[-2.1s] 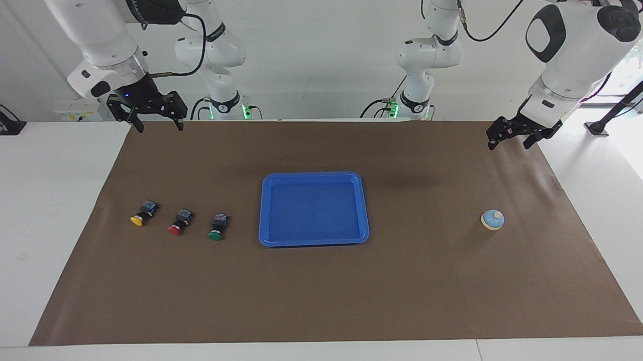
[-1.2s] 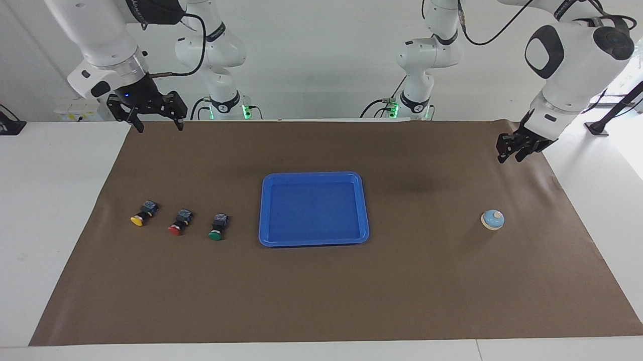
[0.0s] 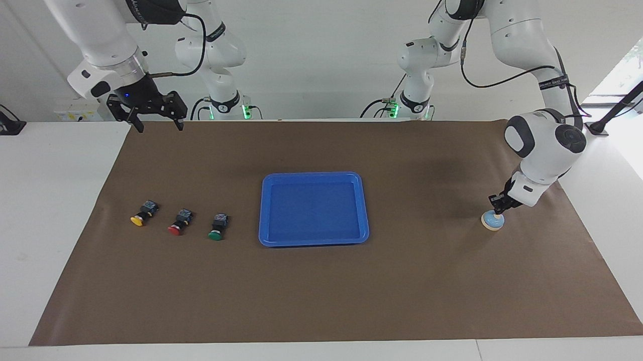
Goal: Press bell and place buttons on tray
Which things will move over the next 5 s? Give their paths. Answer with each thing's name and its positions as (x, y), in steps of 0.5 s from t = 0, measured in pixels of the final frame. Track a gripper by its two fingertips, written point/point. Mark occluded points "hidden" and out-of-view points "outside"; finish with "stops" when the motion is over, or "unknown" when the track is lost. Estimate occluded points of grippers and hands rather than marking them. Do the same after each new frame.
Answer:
robot's left gripper: (502, 210)/(502, 210) (493, 188)/(513, 186) (492, 137)/(523, 135) (489, 137)/(520, 135) (483, 135)/(514, 134) (484, 130)/(515, 128) (485, 133)/(516, 131) stops
robot's right gripper: (142, 129)/(179, 127) (142, 129)/(179, 127) (142, 129)/(179, 127) (142, 129)/(179, 127) (142, 129)/(179, 127) (142, 129)/(179, 127) (147, 126)/(183, 123) (141, 125)/(178, 123) (167, 172)/(200, 170) (199, 210)/(229, 209) (202, 220)/(229, 220)

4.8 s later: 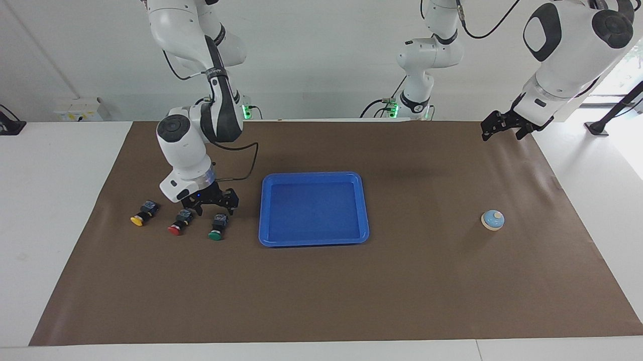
green push button: (218, 227) (218, 227) (225, 224) (257, 215) (285, 213) stops
robot's right gripper: (201, 217)/(229, 217) (206, 223)/(228, 223) (214, 223)/(226, 222) (258, 208)/(271, 207) (276, 215)/(288, 215) (280, 213)/(295, 213) (250, 203)/(279, 207) (176, 211)/(205, 217) (164, 214)/(190, 221) (172, 214)/(192, 219) (177, 214)/(188, 217)

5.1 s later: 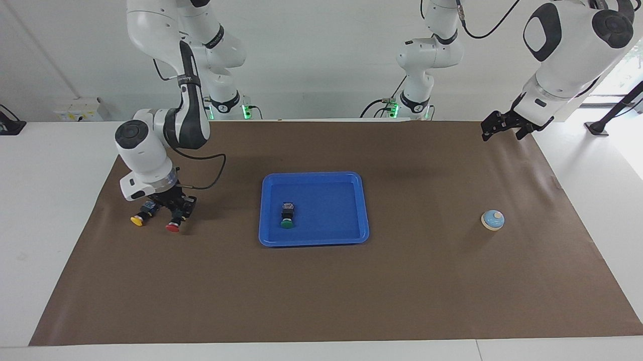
red push button: (177, 220) (226, 211) (301, 201) (310, 211) stops
yellow push button: (145, 213) (145, 213) (145, 213) (145, 213) (145, 213) (145, 213) (145, 213) (145, 213) (143, 213) (145, 213) (181, 210)
robot's right gripper: (175, 212)/(187, 214) (247, 199)/(260, 200) (300, 197)/(311, 197) (305, 207)/(316, 207) (288, 199)/(314, 203) (201, 201)/(231, 206) (129, 209)/(158, 214) (129, 206)/(155, 212) (132, 208)/(153, 214) (144, 212)/(154, 215) (167, 209)/(180, 211)

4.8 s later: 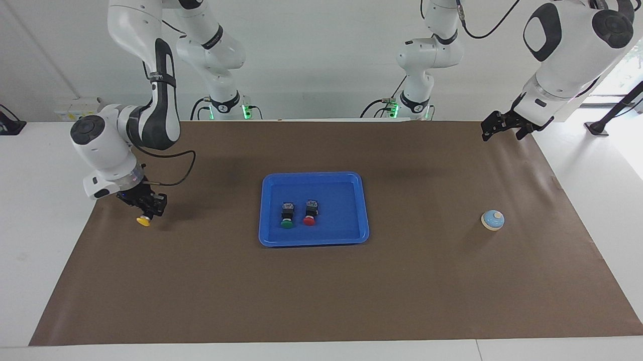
yellow push button: (149, 214) (216, 206) (299, 185) (334, 197) (333, 205) stops
robot's right gripper: (147, 212)/(159, 214) (220, 203)/(233, 205) (297, 184)/(309, 185) (331, 200)/(343, 201) (328, 208)/(341, 209) (314, 196)/(342, 201) (243, 191)/(276, 194) (180, 183)/(215, 182) (154, 139)/(191, 138) stops

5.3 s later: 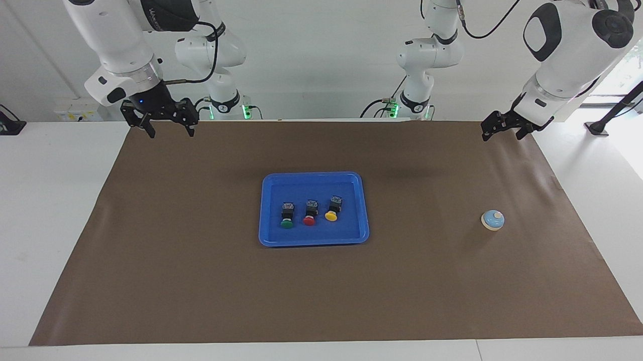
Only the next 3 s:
robot's left gripper: (489, 136)/(520, 134) (499, 148)/(519, 146) (511, 196)/(511, 195) (507, 214)/(507, 214) (505, 199)/(514, 197) (493, 155)/(522, 151) (492, 149)/(521, 145)

